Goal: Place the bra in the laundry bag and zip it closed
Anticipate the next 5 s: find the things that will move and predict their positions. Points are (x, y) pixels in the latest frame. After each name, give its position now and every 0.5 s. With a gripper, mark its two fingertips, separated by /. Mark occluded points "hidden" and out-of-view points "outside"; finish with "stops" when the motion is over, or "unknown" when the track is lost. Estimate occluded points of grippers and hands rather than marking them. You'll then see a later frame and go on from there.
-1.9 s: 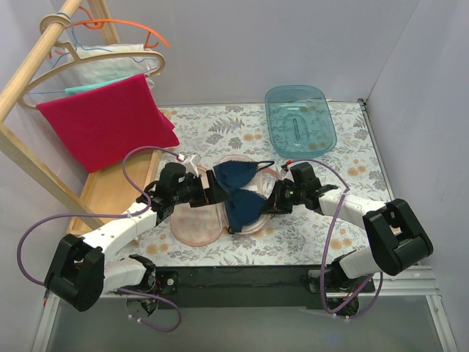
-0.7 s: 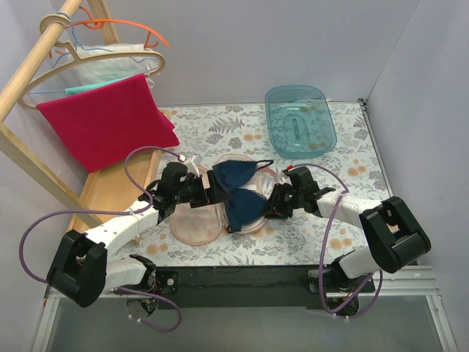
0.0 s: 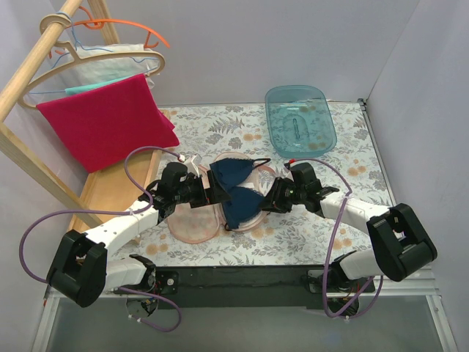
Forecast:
right gripper: (259, 207)/(265, 211) (258, 207)/(264, 212) (257, 205)/(262, 210) (258, 207)/(262, 211) (259, 211)/(262, 214) (266, 216)/(271, 218) (273, 220)/(281, 222) (272, 219)/(280, 222) (268, 214)/(275, 217) (268, 214)/(272, 216) (267, 217)/(270, 219)

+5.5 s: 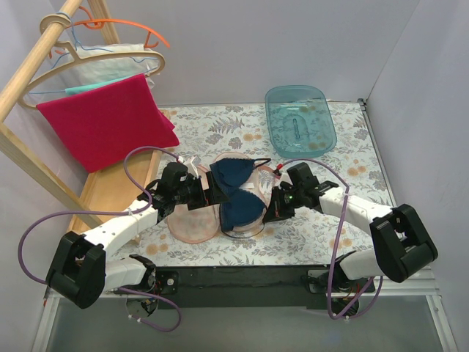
left gripper: (229, 199)/(216, 175) (229, 199)/(215, 176) (227, 202)/(215, 177) (230, 210)/(219, 185) (235, 218)/(227, 194) (232, 225)/(228, 206) (231, 227)/(227, 209) (232, 218)/(228, 199) (232, 210)/(225, 190) stops
right gripper: (262, 221)/(265, 222) (255, 215)/(258, 216) (251, 209)/(254, 211) (247, 203)/(250, 205) (243, 197)/(246, 199) (246, 200)/(249, 202) (257, 196)/(264, 201) (263, 206)/(270, 210) (260, 222)/(268, 224) (256, 222)/(264, 225) (256, 223)/(260, 225)

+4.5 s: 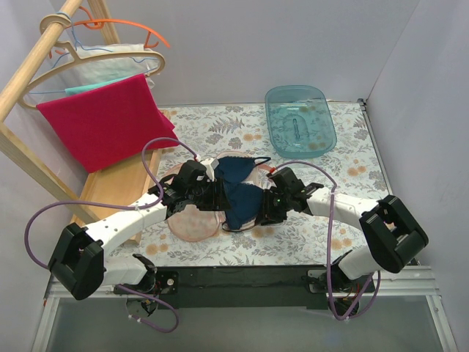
right gripper: (256, 221)/(263, 225) (256, 223)/(260, 225) (251, 224)/(255, 226) (252, 229)/(256, 231) (248, 222)/(252, 224) (241, 207)/(245, 209) (241, 203)/(245, 205) (237, 202)/(240, 205) (234, 201)/(245, 209) (239, 198)/(257, 210) (247, 196)/(267, 208)

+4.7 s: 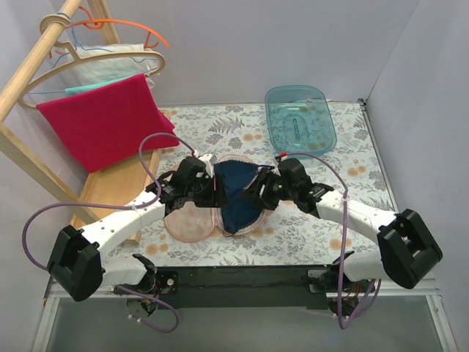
left gripper: (228, 205)/(223, 183) (234, 199)/(228, 178) (239, 192)/(234, 172) (245, 186)/(239, 166) (240, 195)/(237, 176) (240, 193)/(237, 174) (222, 187)/(215, 164) (191, 192)/(182, 167) (180, 202)/(175, 185) (171, 213)/(175, 206) (176, 208)/(178, 201)
right gripper: (243, 196)/(262, 208) (250, 196)/(270, 209) (257, 197)/(278, 209) (265, 197)/(285, 209) (266, 198)/(286, 210) (270, 196)/(289, 207) (274, 189)/(292, 200) (274, 186)/(288, 193) (272, 184)/(285, 191) (274, 189)/(287, 195) (279, 193)/(291, 200)

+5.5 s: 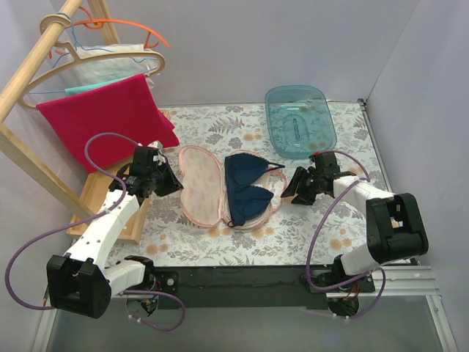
left gripper: (182, 188)/(181, 185) (190, 181)/(189, 178) stops
right gripper: (281, 197)/(292, 203) (281, 189)/(292, 195) (242, 174)/(246, 159) (225, 194)/(222, 176) (224, 205)/(217, 188) (227, 213)/(219, 197) (230, 215)/(224, 205) (228, 212)/(224, 205) (225, 210)/(221, 204) (225, 202)/(219, 189) (225, 181)/(220, 164)

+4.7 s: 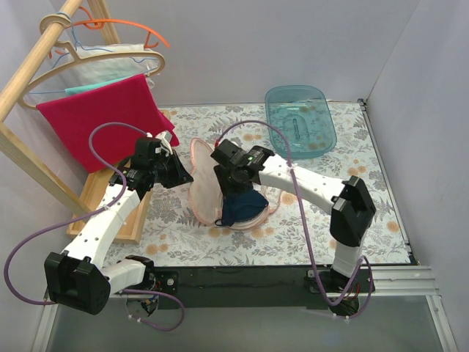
pink mesh laundry bag: (231, 187) (232, 187) (232, 187) (232, 187) (232, 187) (234, 187) (239, 186) (243, 188) (246, 190) stops
left gripper: (193, 180)/(192, 177) (194, 180)/(193, 177) (196, 179)/(194, 177) (196, 179)/(195, 176) (197, 179)/(195, 176) (208, 178)/(206, 175) (231, 176)/(230, 173) (249, 181)/(248, 177) (262, 188)/(261, 184) (271, 187)/(271, 184) (276, 186)/(275, 182)
right gripper: (224, 196)/(218, 178) (226, 169)/(222, 152) (222, 172)/(219, 158) (221, 174)/(219, 165) (223, 174)/(221, 167) (237, 180)/(237, 175) (267, 194)/(273, 193) (278, 202)/(288, 204) (274, 199)/(285, 202) stops

